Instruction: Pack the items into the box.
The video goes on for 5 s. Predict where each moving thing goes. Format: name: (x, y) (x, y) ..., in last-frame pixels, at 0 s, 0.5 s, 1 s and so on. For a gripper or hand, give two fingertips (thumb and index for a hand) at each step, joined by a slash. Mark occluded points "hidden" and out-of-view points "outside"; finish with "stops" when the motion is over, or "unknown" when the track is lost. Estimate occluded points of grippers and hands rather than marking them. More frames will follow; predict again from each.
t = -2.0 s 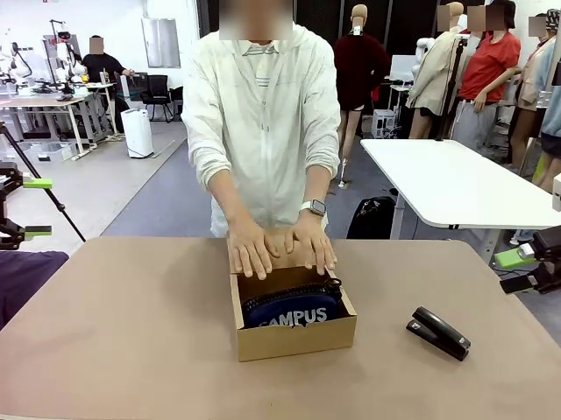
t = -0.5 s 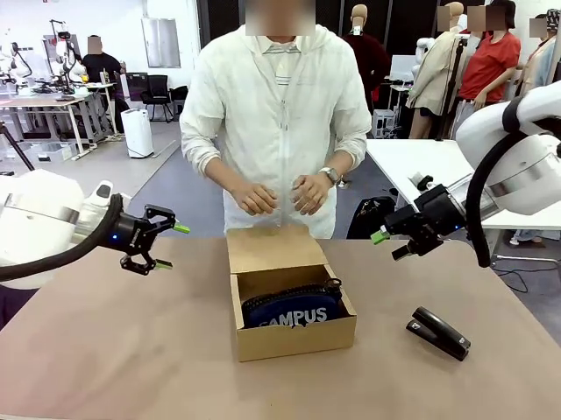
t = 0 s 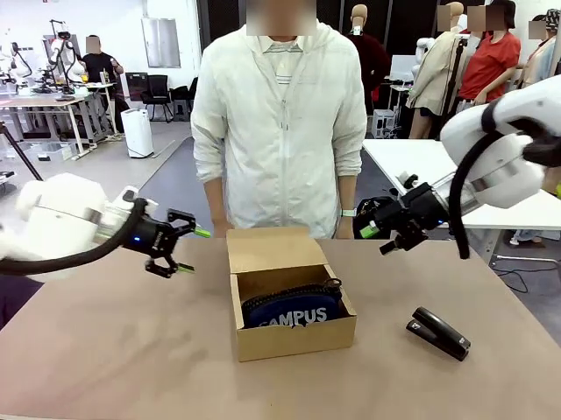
brown cardboard box: (289, 297) (289, 297) (289, 297) (289, 297) (289, 297) (289, 293) (289, 286) (288, 282) (288, 278) (288, 278) (292, 286)
robot's left gripper: (204, 235)/(189, 267) (231, 246)/(218, 275) (238, 228)/(232, 258) (243, 232)/(240, 263) (245, 234)/(242, 264) (252, 242)/(249, 261) (249, 235)/(248, 252) (247, 221)/(246, 238) (249, 222)/(248, 238) (250, 223)/(249, 238) (253, 228)/(253, 236)
robot's right gripper: (384, 253)/(366, 236) (343, 248)/(329, 232) (322, 251)/(313, 233) (310, 250)/(303, 228) (310, 251)/(303, 228) (307, 251)/(303, 236) (309, 243)/(305, 229) (314, 228)/(311, 219) (316, 230)/(313, 223) (315, 230)/(313, 223) (313, 224)/(315, 227)

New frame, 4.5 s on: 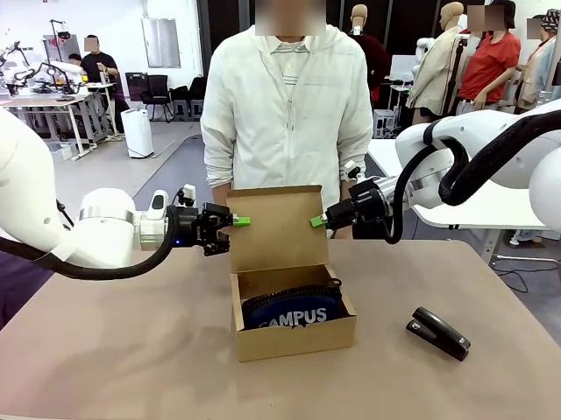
brown cardboard box: (288, 278) (292, 286) (295, 294) (297, 303) (298, 313) (299, 324) stops
navy CAMPUS pencil case: (293, 312) (296, 315) (299, 318) (300, 321) (301, 324) (301, 327) (302, 328) (302, 328) hidden hidden hidden
robot's left gripper: (250, 223)/(249, 238) (253, 228)/(253, 236) (251, 244)/(250, 252) (254, 272)/(255, 276) (252, 296)/(255, 293) (230, 308)/(236, 298) (204, 255)/(205, 246) (256, 307)/(255, 286) (269, 333)/(268, 309) (268, 337)/(267, 310) (239, 265)/(238, 251)
robot's right gripper: (315, 230)/(313, 223) (313, 224)/(315, 227) (317, 232)/(327, 242) (317, 246)/(329, 258) (319, 248)/(338, 267) (343, 251)/(362, 270) (353, 225)/(365, 246) (316, 245)/(331, 268) (316, 281)/(336, 302) (321, 279)/(341, 299) (341, 249)/(354, 253)

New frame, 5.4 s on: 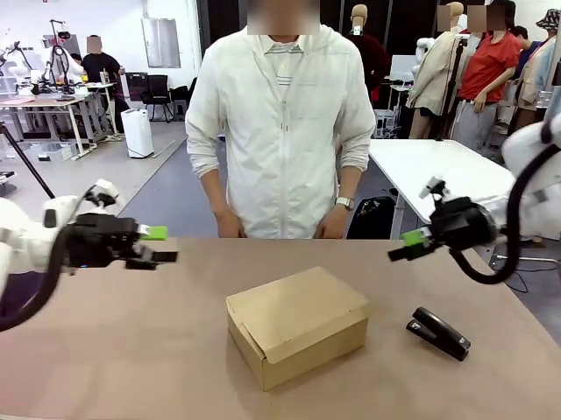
brown cardboard box: (299, 327) (299, 327) (299, 327) (281, 318) (280, 318) (277, 314) stops
hand on the left: (244, 237)/(236, 250) (251, 274)/(240, 296) (259, 312)/(244, 341) (243, 312)/(218, 340) (227, 303)/(213, 311) (233, 310)/(225, 321) (235, 315)/(234, 324) (231, 320)/(224, 337) (229, 278)/(220, 298) (231, 226)/(228, 236) (230, 243)/(223, 254)
hand on the right: (316, 237)/(323, 250) (338, 266)/(349, 283) (360, 294)/(374, 317) (330, 312)/(332, 328) (328, 309)/(328, 325) (324, 310)/(324, 322) (323, 317)/(326, 323) (326, 319)/(331, 333) (330, 283)/(337, 304) (333, 229)/(343, 246) outside
robot's left gripper: (169, 236)/(181, 255) (97, 238)/(104, 278) (107, 236)/(115, 275) stops
robot's right gripper: (387, 257)/(402, 240) (430, 282)/(446, 257) (419, 275)/(436, 251) stops

